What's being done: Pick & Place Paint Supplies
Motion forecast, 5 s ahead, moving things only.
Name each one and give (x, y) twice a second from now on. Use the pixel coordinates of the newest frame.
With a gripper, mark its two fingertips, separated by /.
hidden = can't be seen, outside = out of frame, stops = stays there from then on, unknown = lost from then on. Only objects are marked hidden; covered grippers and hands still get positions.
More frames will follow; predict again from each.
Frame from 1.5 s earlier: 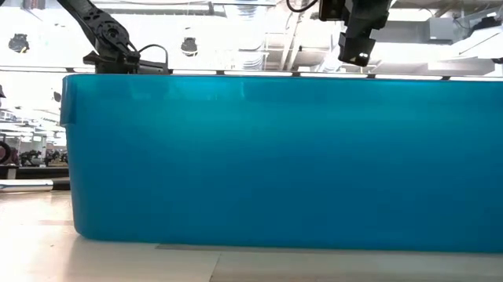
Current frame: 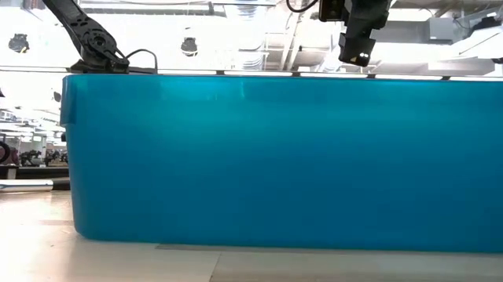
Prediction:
thin grey paintbrush: hidden hidden hidden (209, 72) (226, 52) (248, 13) (251, 2) (251, 1) (252, 2) stops
robot's left gripper: (102, 184)/(107, 185) (107, 184)/(107, 184) (134, 156)/(134, 156) (178, 97)/(178, 97) (213, 54)/(213, 54) (245, 18)/(245, 18) (249, 5)/(249, 5) (249, 4)/(249, 3) (250, 1)/(250, 1) (250, 1)/(249, 0) (249, 28)/(250, 17)
robot's right gripper: (347, 47)/(344, 65) (347, 47)/(344, 65) (351, 58)/(348, 73) (345, 67)/(345, 80) (345, 67)/(344, 80) (287, 28)/(288, 44) (268, 6)/(269, 23) outside/(251, 12) outside/(246, 8) outside (251, 3)/(251, 5)

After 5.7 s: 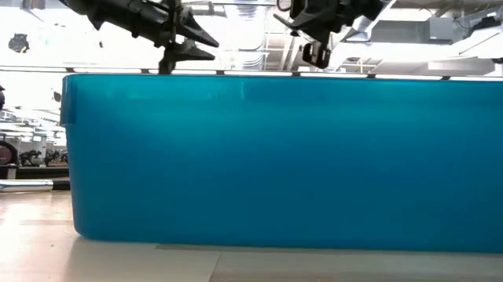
robot's left gripper: (215, 56)/(218, 45) (192, 42)/(196, 33) (186, 53)/(191, 45) (159, 67)/(164, 62) (154, 60)/(160, 54) stops
robot's right gripper: (292, 36)/(292, 38) (291, 48)/(291, 49) (287, 78)/(287, 80) (288, 115)/(288, 116) (289, 136)/(289, 137) (289, 150)/(289, 151) (306, 171)/(305, 172) (302, 170)/(300, 174) (285, 138)/(285, 145) (285, 86)/(290, 90) (319, 71)/(326, 72)

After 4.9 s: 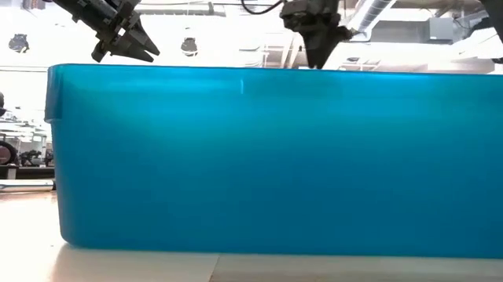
robot's left gripper: (155, 60)/(160, 54) (158, 65)/(163, 59) (169, 70)/(174, 65) (171, 71)/(177, 65) stops
robot's right gripper: (312, 73)/(319, 75) (371, 100)/(381, 101) (411, 161)/(424, 161) (430, 193)/(444, 193) (433, 199)/(447, 198) (437, 200)/(444, 200) (441, 196)/(441, 196) (425, 157)/(425, 157) (393, 117)/(393, 117) (356, 96)/(356, 96) (328, 128)/(328, 128)

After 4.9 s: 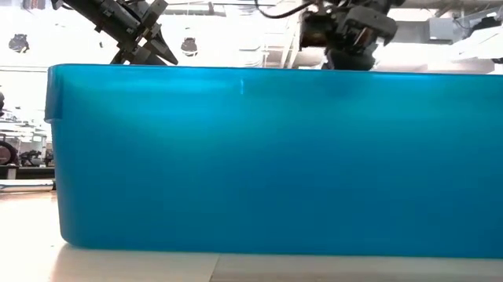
robot's left gripper: (172, 69)/(178, 63) (171, 71)/(177, 65) (172, 78)/(178, 72) (173, 78)/(179, 72) (173, 78)/(179, 72) (173, 77)/(179, 72) (173, 78)/(179, 72) (175, 75)/(181, 69) (187, 58)/(193, 51) (227, 68)/(234, 62) (200, 139)/(210, 136)
robot's right gripper: (327, 118)/(327, 118) (341, 152)/(341, 152) (338, 151)/(338, 151) (333, 149)/(332, 149) (329, 149)/(328, 150) (270, 95)/(272, 97) (275, 81)/(277, 84) (294, 88)/(296, 90) (307, 83)/(309, 84) (317, 75)/(319, 77) (324, 76)/(326, 78)

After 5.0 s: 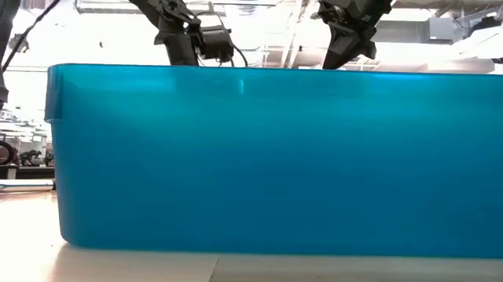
robot's left gripper: (200, 139)/(210, 136) (201, 165)/(211, 164) (203, 168)/(210, 167) (202, 168)/(210, 168) (202, 174)/(210, 173) (202, 176)/(209, 175) (199, 185)/(207, 185) (201, 185)/(201, 185) (203, 174)/(203, 174) (217, 160)/(217, 160) (229, 130)/(229, 130)

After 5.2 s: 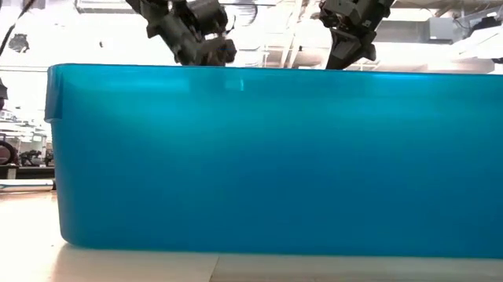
red-handled scissors: hidden (256, 67) (261, 37) (259, 16) (278, 19) (286, 56) hidden hidden hidden hidden hidden
robot's left gripper: (233, 106)/(233, 106) (249, 73)/(249, 72) (257, 52)/(257, 52) (250, 27)/(250, 26) (264, 32)/(264, 32) (278, 73)/(278, 73) (241, 109)/(241, 109) (257, 94)/(257, 94) (269, 148)/(269, 148) (237, 169)/(237, 169) (234, 173)/(233, 173)
robot's right gripper: (327, 80)/(328, 81) (323, 80)/(325, 81) (311, 64)/(313, 66) (340, 29)/(342, 32) outside outside outside outside outside stops

